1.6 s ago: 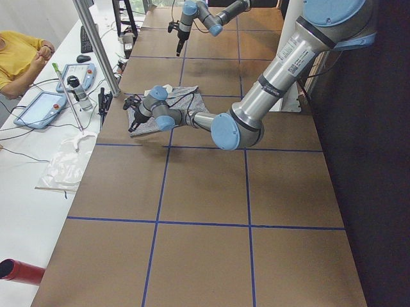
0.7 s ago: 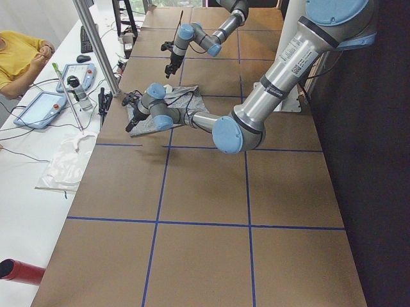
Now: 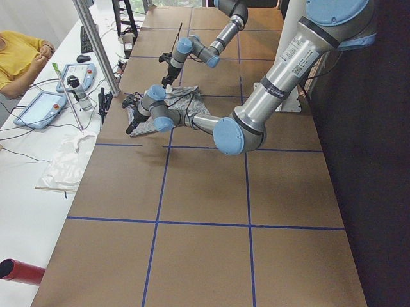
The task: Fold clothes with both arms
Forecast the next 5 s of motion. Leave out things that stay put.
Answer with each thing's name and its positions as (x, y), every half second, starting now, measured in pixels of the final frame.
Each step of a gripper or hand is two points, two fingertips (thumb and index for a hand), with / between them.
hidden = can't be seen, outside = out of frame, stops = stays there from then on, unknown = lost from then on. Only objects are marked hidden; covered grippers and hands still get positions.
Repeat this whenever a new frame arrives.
striped shirt: (168, 109) (168, 109) (168, 109) (172, 105) (175, 99) (177, 95) stops
robot's right gripper: (165, 89)/(170, 85) (166, 88)/(172, 84) (168, 88)/(170, 86) (169, 85)/(170, 85) (181, 77)/(181, 77) (187, 74)/(187, 74) (188, 73)/(189, 72) (190, 71)/(194, 65) (204, 76)/(206, 68) (211, 81)/(210, 73) (213, 83)/(211, 77)

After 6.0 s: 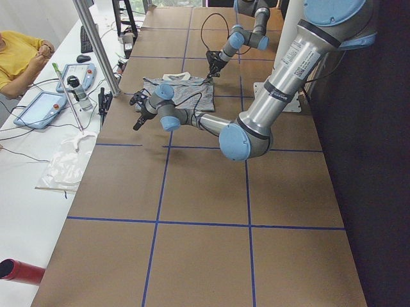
human hand on the left: (38, 54)/(44, 54) (39, 54)/(44, 54) (39, 54)/(44, 54) (39, 54)/(45, 55) (40, 54)/(45, 55) (40, 54)/(45, 55) (36, 50)/(41, 51) (32, 46)/(37, 47) (28, 41)/(33, 42) (13, 37)/(18, 38) (8, 36)/(14, 37)
human hand on the right: (40, 50)/(38, 54) (40, 50)/(38, 54) (40, 50)/(38, 54) (41, 49)/(39, 54) (41, 49)/(40, 54) (42, 49)/(40, 54) (38, 46)/(36, 48) (34, 43)/(32, 43) (30, 40)/(28, 37) (19, 37)/(16, 34) (15, 36)/(12, 33)
robot's left gripper: (136, 129)/(144, 119) (138, 129)/(146, 118) (138, 129)/(146, 118) (139, 127)/(147, 117) (150, 120)/(157, 108) (184, 111)/(186, 97) (209, 110)/(206, 100) (214, 111)/(211, 103) (214, 111)/(212, 103) (215, 109)/(212, 102) (214, 107)/(213, 105)
robot's right gripper: (208, 77)/(208, 77) (209, 74)/(209, 74) (214, 75)/(214, 75) (215, 75)/(214, 68) (213, 71)/(213, 64) (212, 67)/(215, 64) (210, 65)/(214, 64) stops

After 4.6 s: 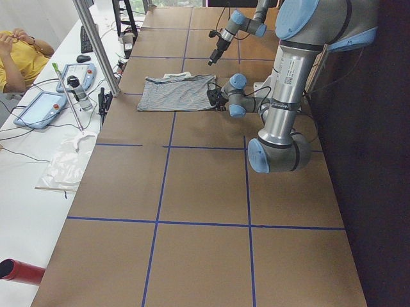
striped shirt: (178, 93) (178, 93) (178, 93) (178, 93) (178, 93) (178, 93) (178, 93) (178, 93) (178, 93) (179, 93) (192, 92)
robot's left gripper: (215, 109)/(213, 102) (214, 106)/(214, 106) (214, 106)/(214, 106) (214, 106)/(214, 105) (214, 105)/(214, 105) (214, 105)/(214, 105) (214, 105)/(214, 105) (214, 105)/(214, 105) (215, 105)/(215, 105) (215, 104)/(215, 104) (223, 84)/(223, 84)
robot's right gripper: (209, 65)/(214, 63) (209, 66)/(214, 64) (207, 69)/(213, 67) (207, 76)/(213, 73) (208, 81)/(214, 76) (207, 83)/(214, 78) (207, 84)/(213, 79) (207, 83)/(212, 79) (208, 82)/(210, 81) (209, 81)/(209, 81) (215, 69)/(215, 69)

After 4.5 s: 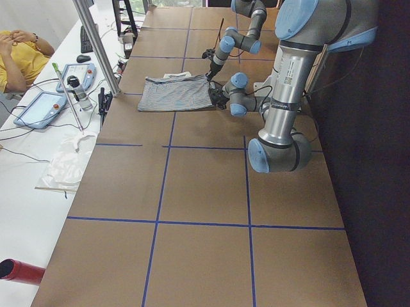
striped shirt: (178, 93) (191, 92) (201, 94) (201, 96) (198, 98) (196, 99) stops
robot's left gripper: (215, 105)/(215, 104) (222, 86)/(222, 86) (230, 78)/(230, 77) (211, 85)/(211, 85) (189, 95)/(189, 94) (177, 105)/(177, 105) (175, 110)/(175, 109) (170, 112)/(172, 101) (167, 112)/(170, 101) (153, 120)/(160, 109) (143, 128)/(152, 117)
robot's right gripper: (209, 81)/(209, 81) (214, 70)/(214, 70) (224, 60)/(224, 60) (209, 72)/(209, 72) (196, 80)/(197, 80) (188, 83)/(188, 82) (184, 82)/(184, 82) (179, 81)/(184, 77) (186, 81)/(193, 74) (203, 91)/(207, 81) (208, 102)/(210, 90)

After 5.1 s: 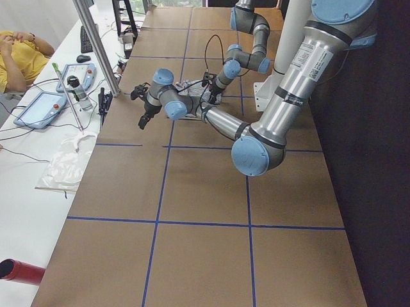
robot's right gripper: (208, 103)/(210, 91) (212, 103)/(212, 92) (216, 103)/(215, 94) (216, 103)/(215, 95) (215, 100)/(215, 98) (209, 96)/(209, 95) (187, 83)/(187, 83) (175, 82)/(175, 82) (172, 84)/(172, 82) (169, 82)/(169, 71) (171, 62)/(171, 52)

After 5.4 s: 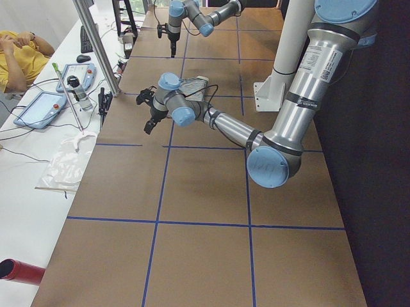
robot's left gripper: (140, 147)/(153, 136) (147, 188)/(160, 172) (156, 223)/(166, 203) (166, 240)/(174, 217) (174, 235)/(180, 211) (178, 237)/(185, 213) (179, 228)/(186, 204) (178, 226)/(185, 203) stops
robot's right gripper: (181, 42)/(179, 33) (197, 24)/(196, 15) (206, 16)/(207, 9) (211, 11)/(213, 5) (216, 8)/(217, 2) stops

